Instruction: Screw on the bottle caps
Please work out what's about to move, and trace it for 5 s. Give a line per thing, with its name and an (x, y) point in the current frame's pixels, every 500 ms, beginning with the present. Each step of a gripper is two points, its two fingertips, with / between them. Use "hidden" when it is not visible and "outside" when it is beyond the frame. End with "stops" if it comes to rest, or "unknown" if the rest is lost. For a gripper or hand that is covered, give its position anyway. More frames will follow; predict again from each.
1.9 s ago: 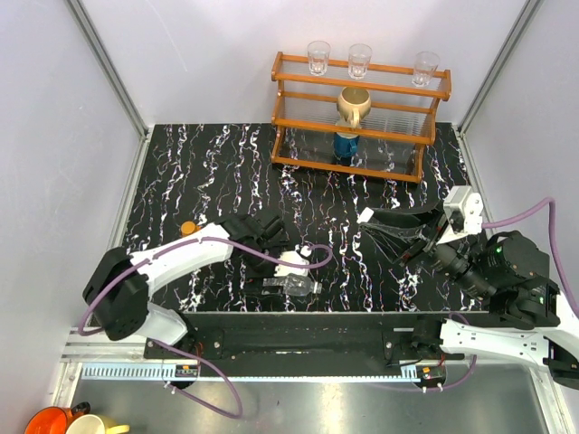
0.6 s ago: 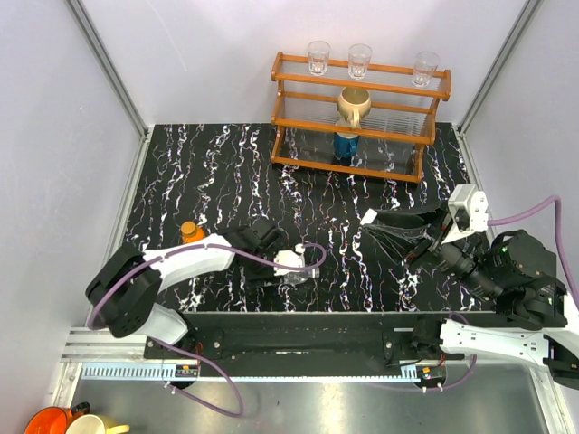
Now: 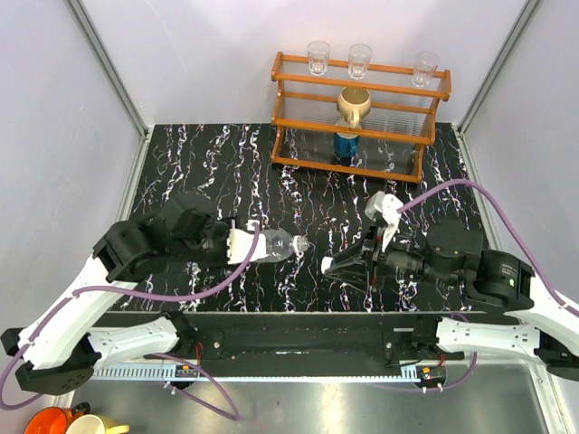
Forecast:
clear plastic bottle: (262, 247) (260, 258) (264, 249) (271, 242) (262, 261) (274, 259) (268, 220) (267, 223) (265, 229) stops
blue and white bottle cap: (327, 265) (321, 264) (313, 243) (299, 300) (254, 330) (242, 334) stops
robot's left gripper: (240, 239)/(241, 263) (240, 252)/(238, 276) (247, 246)/(248, 270) (251, 241)/(253, 265) (237, 265)/(239, 284) (257, 254)/(260, 271) (249, 223)/(256, 240) (240, 232)/(247, 250) (239, 237)/(246, 254) stops
robot's right gripper: (326, 269)/(330, 259) (314, 272)/(317, 260) (313, 238)/(316, 227) (322, 252)/(324, 245) (342, 265)/(345, 262) (343, 256)/(349, 252) (294, 333)/(303, 302) (252, 327)/(262, 301) (236, 329)/(245, 300) (239, 343)/(245, 313) (238, 339)/(245, 315)

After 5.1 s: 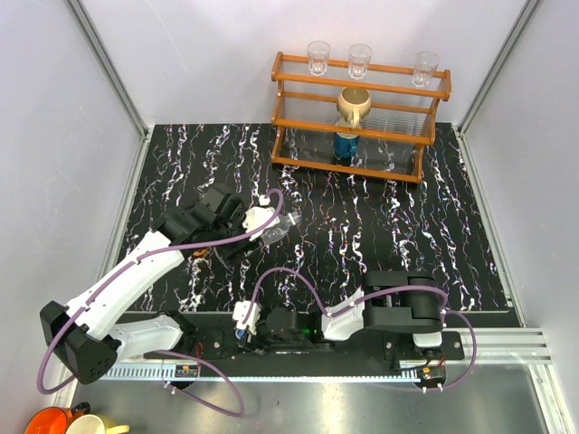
clear plastic bottle: (264, 233) (264, 233) (264, 233) (263, 238) (265, 227) (265, 220) (263, 206) (260, 197) (259, 199) stops
blue and white bottle cap: (242, 334) (242, 334) (242, 334) (242, 334) (274, 288) (314, 227) (318, 163) (299, 145) (288, 162) (284, 165) (281, 163)
robot's left gripper: (239, 241)/(246, 258) (239, 241)/(246, 258) (239, 241)/(247, 258) (239, 247)/(247, 263) (243, 240)/(252, 256) (251, 232)/(259, 250) (253, 214)/(261, 234) (245, 206)/(255, 225) (252, 214)/(259, 234) (250, 216)/(258, 236) (246, 215)/(255, 234)
robot's right gripper: (238, 341)/(244, 318) (238, 342)/(243, 323) (239, 339)/(243, 326) (241, 337)/(244, 327) (264, 293)/(270, 283) (337, 239)/(344, 231) (309, 171)/(319, 165) (296, 148)/(304, 143) (287, 167)/(292, 160) (281, 168)/(286, 162) (280, 167)/(285, 162)

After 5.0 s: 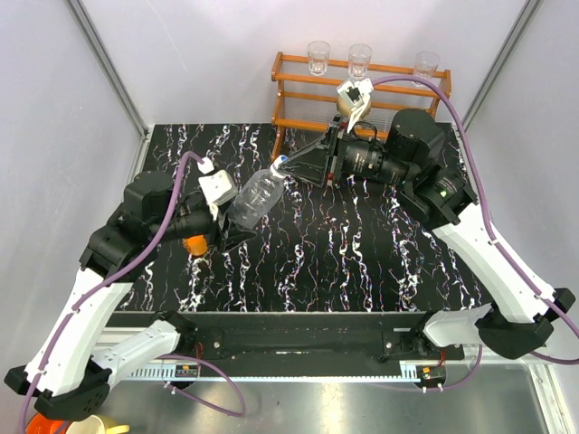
clear plastic bottle: (254, 199) (250, 192) (243, 191) (247, 197) (255, 204) (256, 205) (257, 220) (259, 228) (258, 230) stops
blue and white bottle cap: (280, 163) (278, 160) (268, 162) (263, 167) (264, 169) (264, 161) (259, 175) (257, 182) (256, 184) stops
robot's left gripper: (245, 213)/(255, 232) (240, 206)/(252, 223) (228, 201)/(242, 217) (236, 209)/(249, 225) (252, 223)/(262, 239) (260, 220)/(268, 236) (271, 232)/(271, 254) (276, 242)/(273, 262) (276, 244)/(272, 264) stops
robot's right gripper: (280, 166)/(285, 161) (278, 162)/(285, 160) (266, 163)/(274, 162) (259, 164)/(273, 165) (251, 170)/(280, 167) (281, 194)/(304, 171) (293, 214)/(299, 172) (286, 209)/(283, 160) (262, 197)/(256, 152) (254, 210)/(244, 166) (248, 205)/(240, 172)

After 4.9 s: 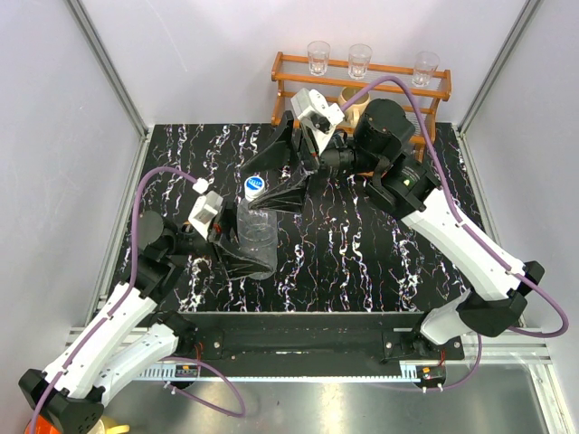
clear plastic bottle: (257, 233) (256, 233) (256, 233) (255, 233) (257, 228) (255, 226) (254, 224) (252, 223) (250, 224) (248, 226) (246, 232)
blue and white bottle cap: (254, 186) (253, 186) (250, 185) (249, 185) (253, 182) (253, 180) (253, 178) (251, 178) (248, 182) (245, 186) (242, 192)
robot's left gripper: (275, 246)/(271, 267) (274, 247)/(270, 268) (274, 247)/(270, 268) (273, 247)/(270, 268) (272, 239)/(272, 259) (271, 235)/(272, 254) (270, 232)/(271, 252) (268, 229)/(270, 249) (266, 226)/(268, 248) (264, 226)/(267, 248) (265, 238)/(263, 262)
robot's right gripper: (248, 206)/(240, 171) (245, 199)/(240, 176) (240, 193)/(236, 177) (240, 192)/(236, 179) (242, 188)/(240, 174) (241, 194)/(240, 171) (242, 200)/(240, 172) (241, 205)/(239, 169) (244, 203)/(242, 163) (244, 207)/(245, 168) (253, 219)/(239, 177)

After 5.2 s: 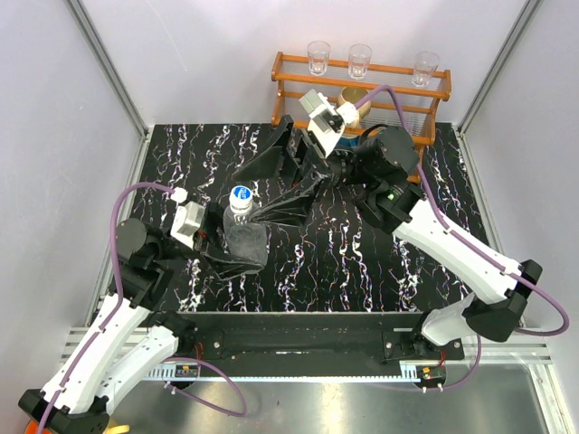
clear plastic bottle: (245, 235) (245, 231) (245, 226) (245, 219) stops
blue and white bottle cap: (241, 195) (241, 191) (240, 189) (241, 181) (243, 178) (246, 180) stops
robot's left gripper: (265, 240)/(263, 263) (265, 235)/(264, 259) (264, 230)/(265, 252) (259, 221)/(265, 241) (258, 220)/(265, 240) (256, 222)/(263, 240) (256, 228)/(264, 243) (257, 233)/(263, 252) (256, 231)/(262, 250) stops
robot's right gripper: (247, 217)/(232, 178) (237, 205)/(227, 181) (232, 198)/(227, 185) (230, 190)/(228, 178) (233, 187)/(233, 175) (236, 187)/(235, 174) (239, 192)/(238, 178) (236, 191)/(236, 179) (236, 189)/(237, 176) stops

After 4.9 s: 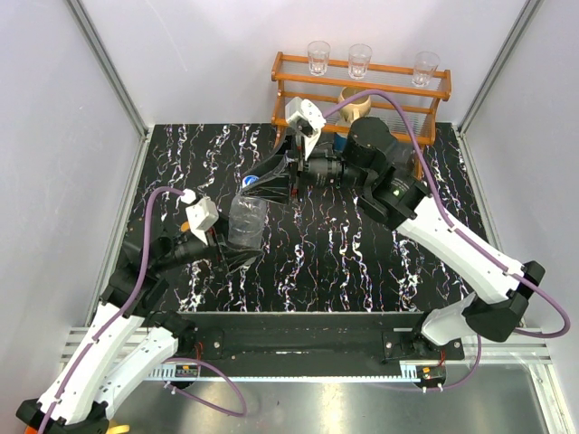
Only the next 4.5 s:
clear plastic bottle: (247, 221) (238, 208) (227, 196) (219, 190) (227, 208) (242, 236) (245, 248) (246, 250) (245, 250) (242, 214)
blue and white bottle cap: (251, 183) (239, 170) (226, 161) (216, 154) (223, 171) (238, 198) (243, 209) (243, 212) (242, 211) (240, 180)
robot's left gripper: (254, 230)/(261, 248) (248, 221)/(258, 238) (229, 209)/(244, 221) (222, 205)/(239, 215) (238, 205)/(250, 218) (264, 246)/(261, 268) (265, 258)/(259, 281) (265, 258)/(259, 281) (265, 257)/(260, 280) (256, 222)/(263, 240)
robot's right gripper: (241, 191)/(242, 179) (234, 180)/(237, 169) (218, 163)/(229, 156) (209, 174)/(230, 164) (218, 199)/(246, 175) (261, 227)/(261, 182) (243, 241)/(228, 198) (238, 238)/(221, 202) (230, 225)/(224, 213) (228, 185)/(232, 174)

